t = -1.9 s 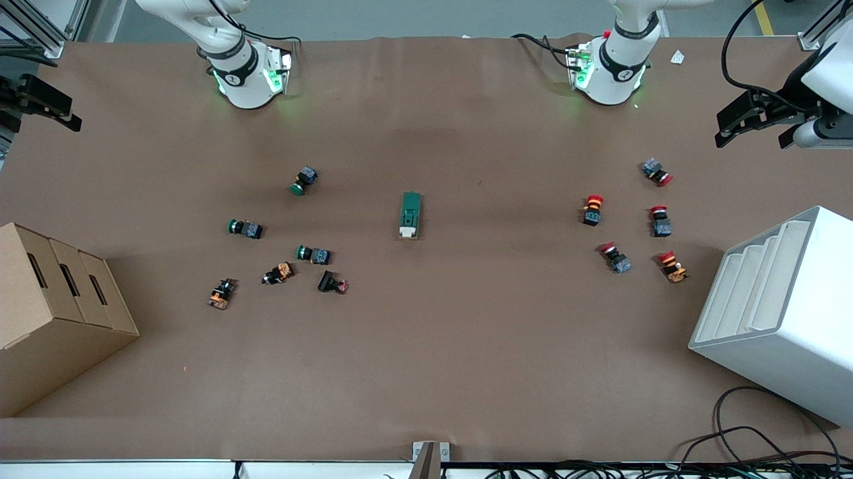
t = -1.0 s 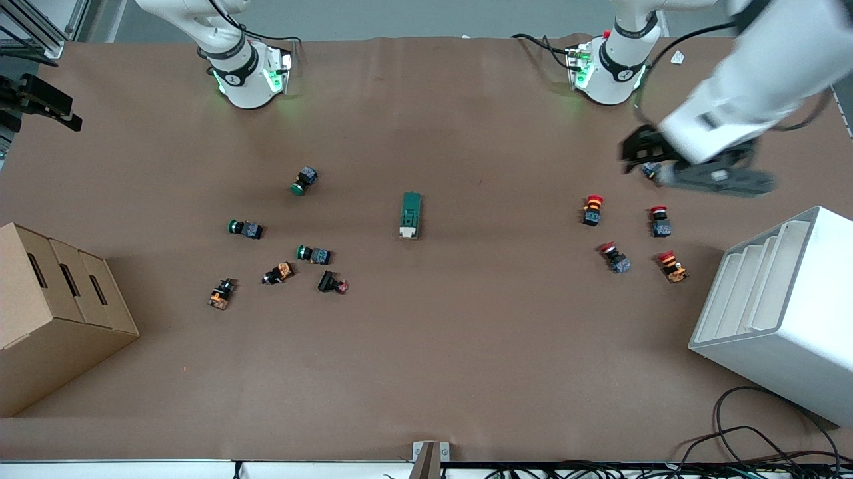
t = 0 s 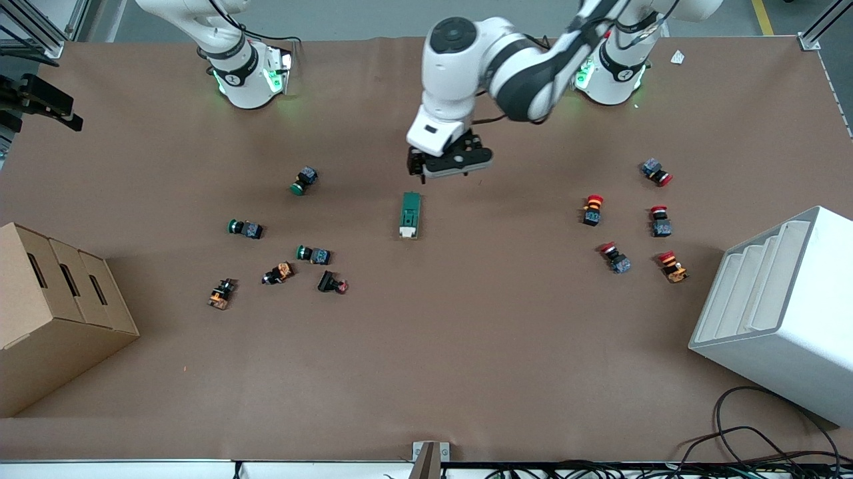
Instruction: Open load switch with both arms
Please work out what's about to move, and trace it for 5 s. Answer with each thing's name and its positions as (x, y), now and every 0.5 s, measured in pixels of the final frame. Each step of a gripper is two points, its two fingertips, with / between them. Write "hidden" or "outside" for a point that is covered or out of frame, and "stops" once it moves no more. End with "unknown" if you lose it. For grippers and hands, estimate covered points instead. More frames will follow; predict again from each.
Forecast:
robot's left gripper: (423, 181)/(462, 174) (404, 189)/(437, 182) (393, 186)/(425, 184) (397, 197)/(428, 198) (397, 195)/(428, 197) stops
robot's right gripper: (22, 127)/(79, 126) (23, 127)/(80, 125) (23, 127)/(80, 125) (18, 129)/(76, 128) (55, 175)/(107, 174) (94, 202)/(141, 207) (205, 205)/(242, 230) (304, 214)/(327, 248) (372, 220)/(380, 255) (400, 210)/(405, 243) (400, 203)/(405, 237)

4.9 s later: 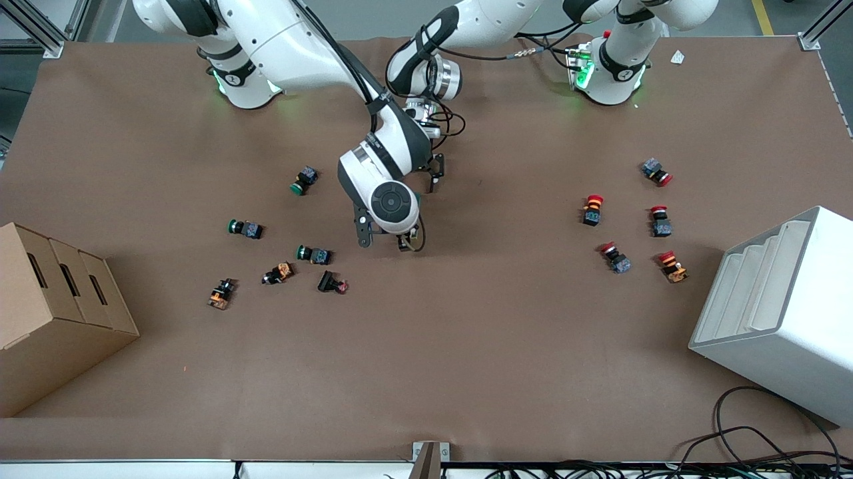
robot's left gripper: (399, 190)/(430, 193) (399, 190)/(430, 193) (399, 190)/(430, 193) (399, 190)/(430, 193) (399, 190)/(430, 193) (399, 190)/(430, 193) (403, 191)/(434, 191) (393, 178)/(427, 170) (422, 201)/(463, 188) (517, 250)/(565, 233) (625, 239)/(684, 234)
robot's right gripper: (400, 205)/(405, 238) (402, 192)/(408, 225) (401, 178)/(408, 212) (401, 172)/(409, 205) (399, 170)/(407, 203) (399, 171)/(408, 203) (363, 201)/(383, 232) (268, 232)/(304, 252) (162, 244)/(208, 249) (76, 233)/(126, 234) (68, 226)/(118, 228)

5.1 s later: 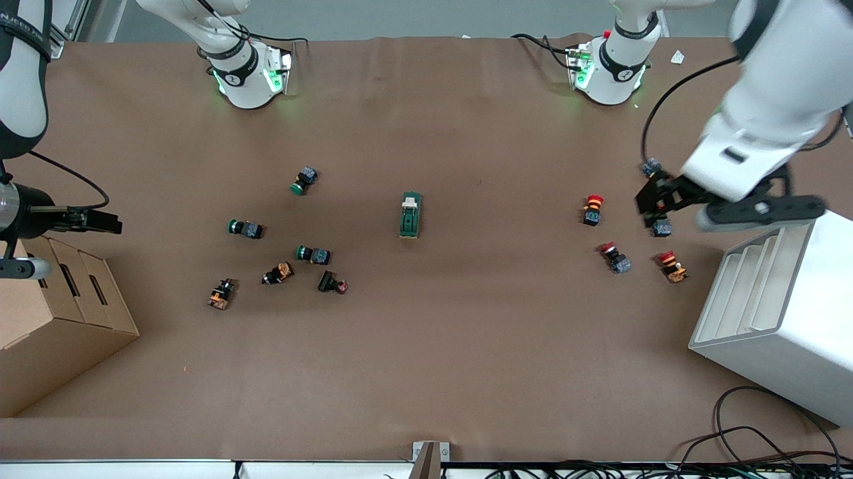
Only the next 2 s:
robot's left gripper: (649, 223)/(708, 220) (682, 175)/(743, 178) (691, 156)/(750, 158) (703, 158)/(762, 159) (705, 155)/(765, 159)
robot's right gripper: (67, 226)/(118, 228) (64, 213)/(116, 214) (53, 185)/(108, 185) (40, 137)/(98, 137) (35, 131)/(90, 131)

